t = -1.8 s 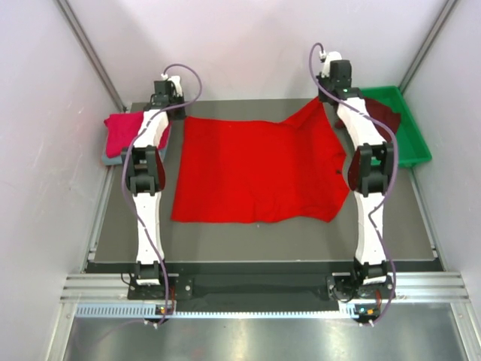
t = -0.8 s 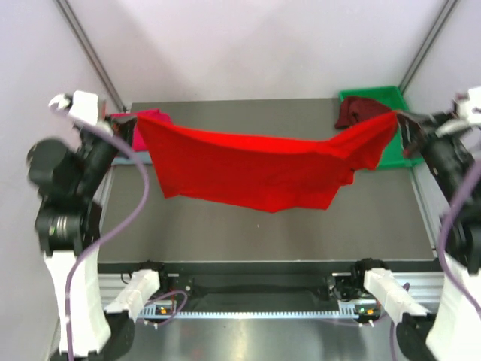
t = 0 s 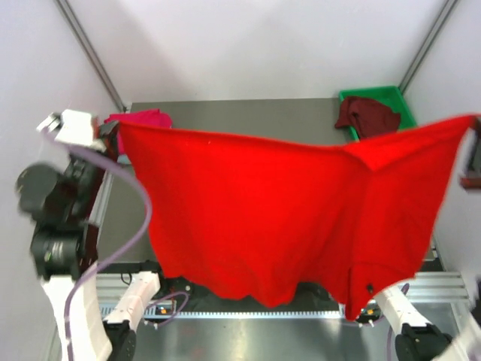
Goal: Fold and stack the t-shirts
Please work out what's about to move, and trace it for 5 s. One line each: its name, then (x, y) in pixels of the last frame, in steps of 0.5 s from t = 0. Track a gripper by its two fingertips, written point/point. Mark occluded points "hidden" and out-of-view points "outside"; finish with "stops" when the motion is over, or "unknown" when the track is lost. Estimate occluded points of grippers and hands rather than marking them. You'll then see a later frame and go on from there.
red t-shirt: (289, 211) (265, 200) (262, 187) (260, 177) (259, 172) (259, 173) (259, 175) (259, 179) (259, 182) (259, 184) (258, 186)
robot's left gripper: (117, 119)/(117, 119) (166, 135)/(166, 135) (180, 122)/(180, 122) (176, 114)/(176, 114) (175, 112)/(175, 112) (171, 112)/(171, 112) (169, 117)/(169, 117) (165, 119)/(165, 119) (172, 132)/(172, 132) (172, 139)/(172, 139) (172, 148)/(172, 148)
robot's right gripper: outside (359, 109)/(359, 109) (332, 101)/(332, 101) (327, 95)/(327, 95) (317, 95)/(317, 95) (318, 95)/(318, 95) (315, 107)/(315, 107) (318, 109)/(318, 109) (322, 121)/(322, 121) (323, 125)/(323, 125) (322, 135)/(322, 135)

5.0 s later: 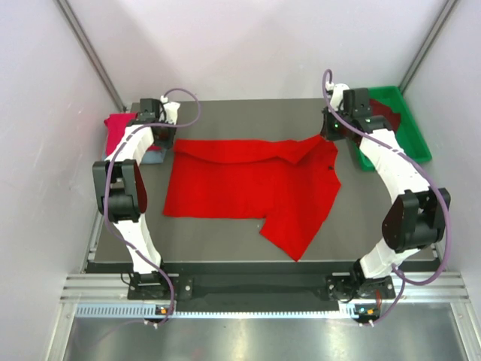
robot's left gripper: (172, 147)/(172, 147) (171, 155)/(171, 155) (171, 158)/(171, 158) (171, 159)/(171, 159) (165, 162)/(169, 162) (206, 129)/(212, 130) (248, 141)/(249, 134) (277, 156)/(277, 149) (288, 174)/(289, 167) (289, 180)/(291, 174) (260, 158)/(266, 156)
robot's right gripper: (322, 134)/(322, 134) (321, 151)/(321, 151) (322, 153)/(322, 153) (321, 153)/(322, 153) (321, 153)/(322, 153) (321, 152)/(321, 152) (319, 146)/(319, 146) (320, 142)/(320, 142) stops

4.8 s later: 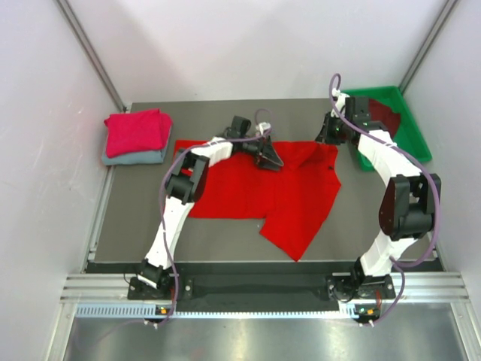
robot's left gripper: (279, 169)/(282, 164) (229, 160)/(237, 162) (225, 160)/(232, 162) stops
robot's right gripper: (317, 140)/(317, 140) (320, 144)/(320, 144) (319, 146)/(337, 142) (279, 159)/(286, 149) (283, 165)/(286, 160) (290, 164)/(293, 161) (291, 169)/(293, 166) (292, 172)/(293, 171) (294, 170)/(294, 170) (295, 164)/(296, 163) (293, 166)/(298, 161)

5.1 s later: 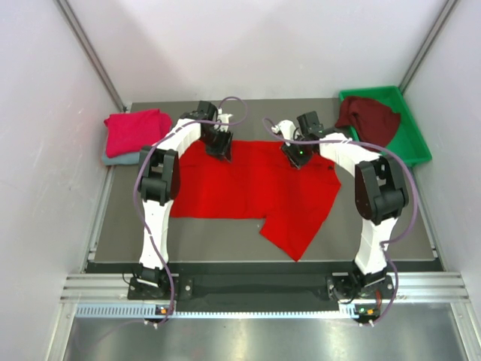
robot's right gripper: (293, 166)/(297, 161) (292, 168)/(296, 165) (293, 168)/(294, 167) (293, 165)/(294, 165) (288, 166)/(288, 166) (281, 178)/(286, 173) (309, 152)/(317, 149) (317, 149)/(324, 149) (328, 150)/(335, 150) (324, 151)/(330, 151) (326, 147)/(326, 147)

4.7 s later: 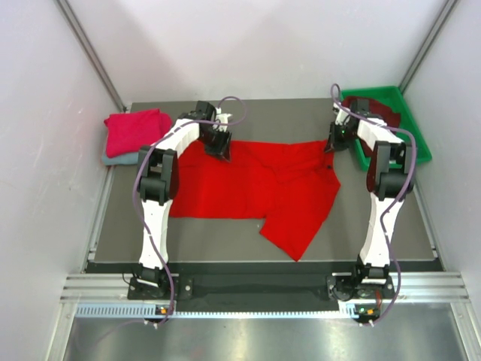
robot's left gripper: (221, 160)/(229, 161) (221, 160)/(228, 161) (220, 159)/(228, 161) (219, 159)/(227, 160) (219, 159)/(227, 160) (219, 159)/(227, 161) (219, 159)/(227, 161) (219, 159)/(227, 161) (219, 159)/(227, 161) (217, 162)/(224, 164) (206, 175)/(213, 178)
robot's right gripper: (325, 152)/(325, 152) (328, 141)/(328, 141) (323, 140)/(331, 141) (326, 132)/(333, 133) (324, 133)/(331, 134) (321, 140)/(328, 141) (324, 142)/(324, 143) (326, 132)/(326, 132) (328, 133)/(336, 133) (333, 161)/(338, 163) (328, 161)/(333, 163)

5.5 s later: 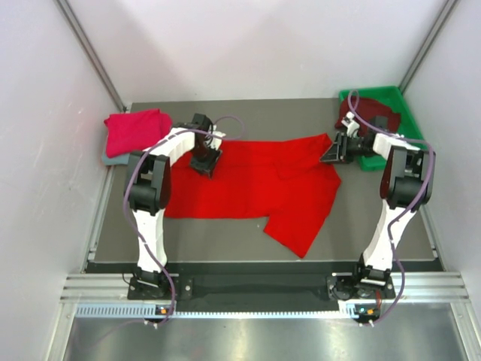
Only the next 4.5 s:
robot's left gripper: (203, 175)/(211, 178) (205, 176)/(213, 179) (204, 175)/(212, 178) (204, 173)/(212, 176) (205, 172)/(213, 175) (204, 172)/(212, 175) (204, 174)/(212, 176) (204, 174)/(212, 177) (204, 174)/(212, 176) (192, 153)/(201, 155)
robot's right gripper: (320, 160)/(324, 162) (315, 160)/(319, 161) (314, 162)/(314, 162) (311, 174)/(311, 174) (320, 161)/(325, 164) (324, 152)/(330, 155) (324, 147)/(326, 148) (324, 137)/(324, 137) (324, 136)/(331, 138) (327, 136)/(334, 138)

